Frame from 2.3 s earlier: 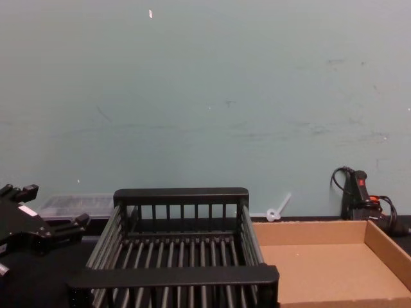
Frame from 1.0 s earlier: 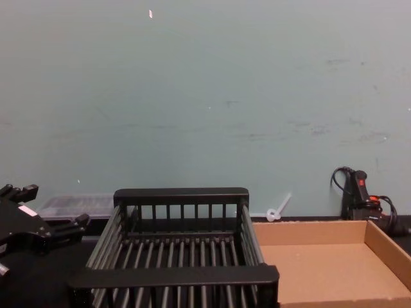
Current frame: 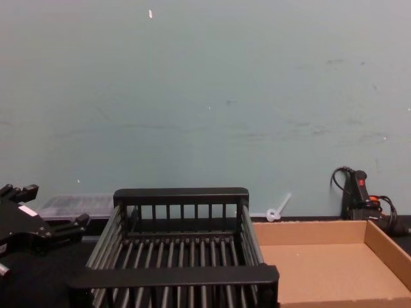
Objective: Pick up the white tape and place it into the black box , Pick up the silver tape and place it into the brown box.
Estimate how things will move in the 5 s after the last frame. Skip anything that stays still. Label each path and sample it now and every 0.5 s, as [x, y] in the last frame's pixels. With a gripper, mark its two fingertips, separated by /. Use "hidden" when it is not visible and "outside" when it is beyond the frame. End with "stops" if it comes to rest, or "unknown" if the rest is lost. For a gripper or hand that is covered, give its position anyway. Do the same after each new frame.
white tape roll: hidden hidden hidden hidden [404, 302] [378, 275] [330, 241] [285, 222] [242, 214] [213, 215] [211, 226]
right gripper: outside outside outside outside outside [395, 255]/[399, 249] [342, 219]/[347, 213] [295, 201]/[301, 194] [253, 194]/[258, 187] [223, 194]/[229, 187] [222, 194]/[229, 185]

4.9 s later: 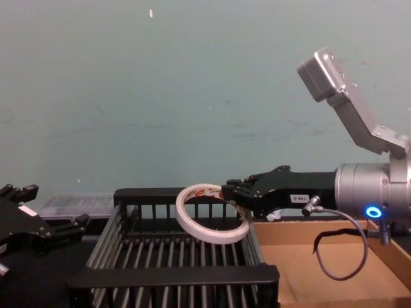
white tape roll: [213, 214] [204, 274] stops
right gripper: [223, 193]/[229, 186] [215, 198]/[232, 181] [213, 200]/[240, 175] [238, 202]/[269, 174] [281, 204]/[312, 177] [319, 244]/[349, 210] [360, 276]/[399, 240] outside outside outside outside

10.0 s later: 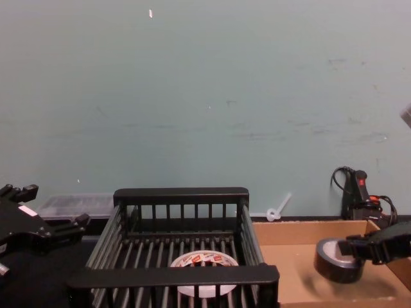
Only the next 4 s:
silver tape roll: [340, 260] [343, 280] stops
right gripper: [340, 248]/[348, 241] [334, 251]/[350, 241] [327, 255]/[358, 237] [333, 242]/[369, 223] [352, 229]/[395, 207] [369, 227]/[410, 203] [378, 231]/[410, 209] stops

